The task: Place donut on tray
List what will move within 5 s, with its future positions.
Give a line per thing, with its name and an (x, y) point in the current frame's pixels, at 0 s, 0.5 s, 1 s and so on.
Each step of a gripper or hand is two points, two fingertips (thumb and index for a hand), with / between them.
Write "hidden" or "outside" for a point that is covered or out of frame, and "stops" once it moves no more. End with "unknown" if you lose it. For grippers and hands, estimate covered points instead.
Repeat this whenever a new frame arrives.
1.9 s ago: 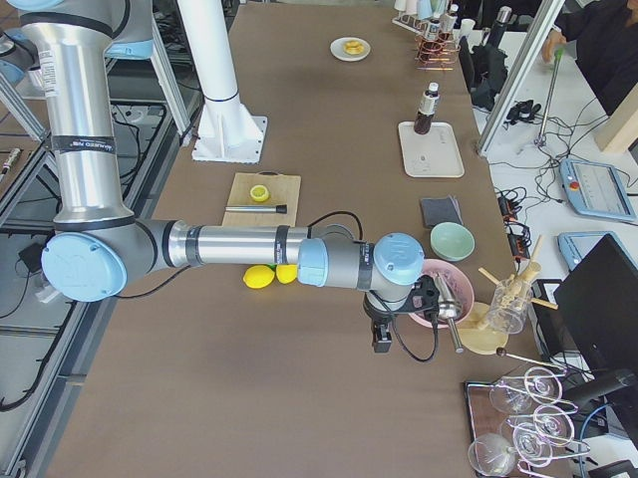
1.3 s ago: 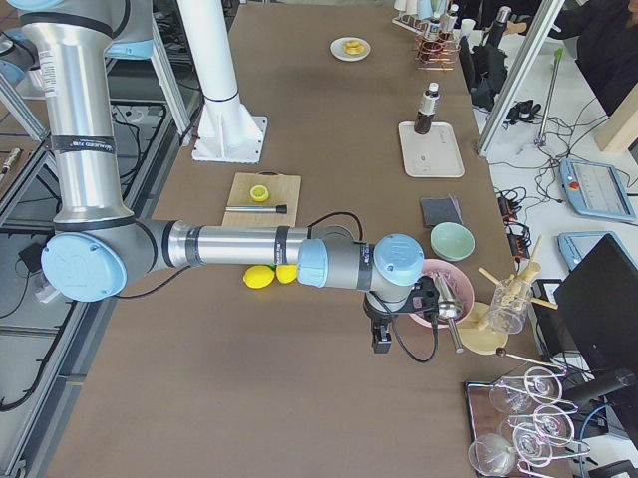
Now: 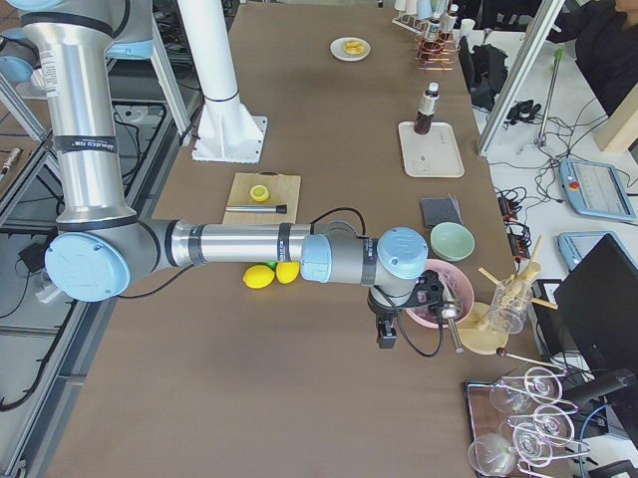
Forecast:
robot's left gripper: outside/(379, 7) (377, 0)/(374, 9) (368, 5)/(366, 13) (352, 19)/(349, 26) (347, 28)/(344, 34) (345, 33)/(342, 39) (344, 36)/(342, 40) (345, 40)/(344, 41) (346, 43)/(346, 43) (352, 39)/(352, 39) (358, 36)/(358, 36)
robot's right gripper: (376, 303)/(381, 340) (376, 303)/(381, 340) (375, 303)/(380, 340) (375, 302)/(379, 338) (375, 301)/(379, 338) (375, 301)/(379, 338) (373, 302)/(378, 338) (373, 302)/(377, 339) (373, 302)/(377, 339) (376, 296)/(381, 333) (384, 253)/(387, 287)

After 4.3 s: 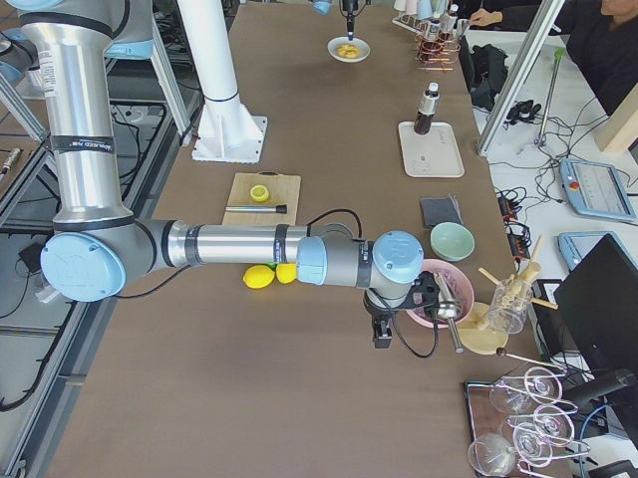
white plate: (349, 49) (357, 45) (360, 52) (361, 65) (359, 77) (352, 91) (345, 105) (347, 110) (350, 114) stops
yellow donut: (348, 51) (357, 46) (360, 53) (361, 66) (362, 76) hidden hidden hidden hidden (355, 119) (356, 119)
hand on the left: (476, 24)/(468, 22) (476, 20)/(468, 18) (500, 29)/(492, 31) (535, 43)/(528, 53) (561, 54)/(554, 69) stops
robot's left gripper: (349, 41)/(349, 41) (356, 36)/(356, 36) (360, 39)/(360, 39) (359, 53)/(359, 54) (353, 66)/(353, 67) (342, 84)/(342, 84) (338, 93)/(338, 94) (338, 96)/(338, 96) (338, 97)/(339, 97) (340, 104)/(340, 104) (340, 104)/(341, 104)
robot's right gripper: (373, 302)/(377, 339) (382, 277)/(387, 313) (385, 222)/(388, 253) (384, 175)/(386, 203) (376, 159)/(378, 185) (371, 141)/(373, 166) (366, 122)/(366, 147) (354, 117)/(354, 141) (348, 122)/(348, 143) (350, 125)/(350, 142) (351, 127)/(351, 142)

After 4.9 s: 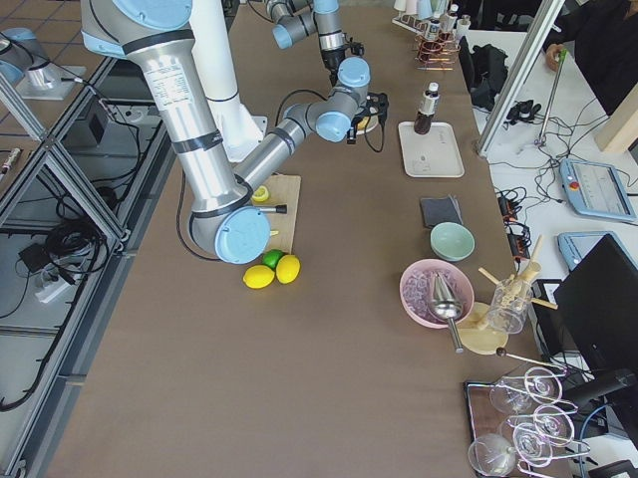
white plate: (353, 116) (353, 116) (353, 116) (353, 116) (353, 116) (354, 116) (363, 128) (385, 137) (414, 140) (428, 143) (436, 145)
yellow donut: (356, 119) (356, 119) (356, 119) (356, 119) (356, 119) (357, 119) (365, 131) (387, 140) (415, 143) (428, 146) (436, 149)
hand on the left: (562, 54)/(555, 70) (562, 54)/(555, 70) (563, 45)/(562, 57) (565, 33)/(573, 38) (565, 41)/(574, 48) (564, 49)/(575, 58) (564, 51)/(575, 62) (561, 51)/(565, 61) (555, 51)/(549, 60) (556, 52)/(548, 63) (560, 54)/(553, 68)
hand on the right: outside outside outside (573, 47)/(567, 55) outside outside outside outside (591, 84)/(596, 95) outside outside
robot's left gripper: (340, 104)/(341, 104) (340, 104)/(341, 104) (341, 104)/(341, 104) (341, 104)/(341, 104) (341, 104)/(341, 104) (338, 100)/(343, 103) (342, 94)/(348, 98) (350, 86)/(356, 91) (354, 84)/(360, 89) (357, 81)/(362, 87) (360, 80)/(364, 86)
robot's right gripper: (351, 127)/(351, 142) (352, 131)/(352, 140) (352, 134)/(352, 136) (352, 134)/(351, 137) (352, 133)/(352, 134) (352, 133)/(352, 135) (360, 145)/(360, 146) (377, 159)/(376, 160) (408, 156)/(408, 157) (428, 155)/(428, 156) (429, 163)/(428, 164)

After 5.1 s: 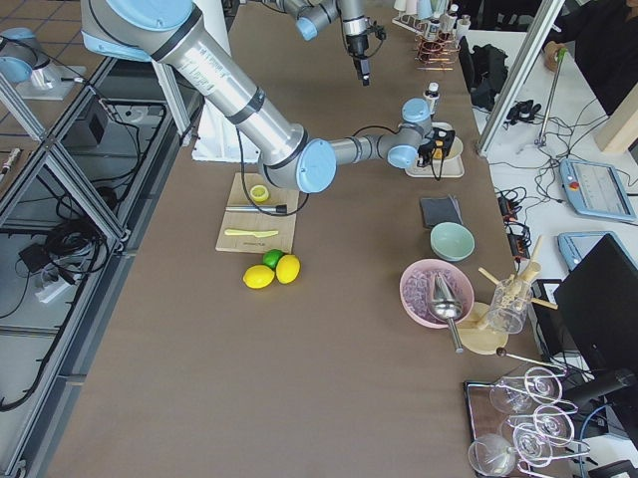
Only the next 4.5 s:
robot's left gripper: (360, 80)/(365, 86) (361, 80)/(366, 87) (362, 79)/(367, 86) (366, 71)/(369, 78) (368, 48)/(371, 59) (376, 6)/(374, 20) outside outside outside outside
robot's right gripper: (428, 163)/(428, 164) (428, 160)/(427, 164) (433, 150)/(428, 169) (434, 156)/(432, 177) (408, 196)/(408, 218) (375, 246)/(380, 270) (369, 284)/(376, 314) (365, 306)/(369, 340) (363, 315)/(364, 351) (359, 320)/(359, 357)

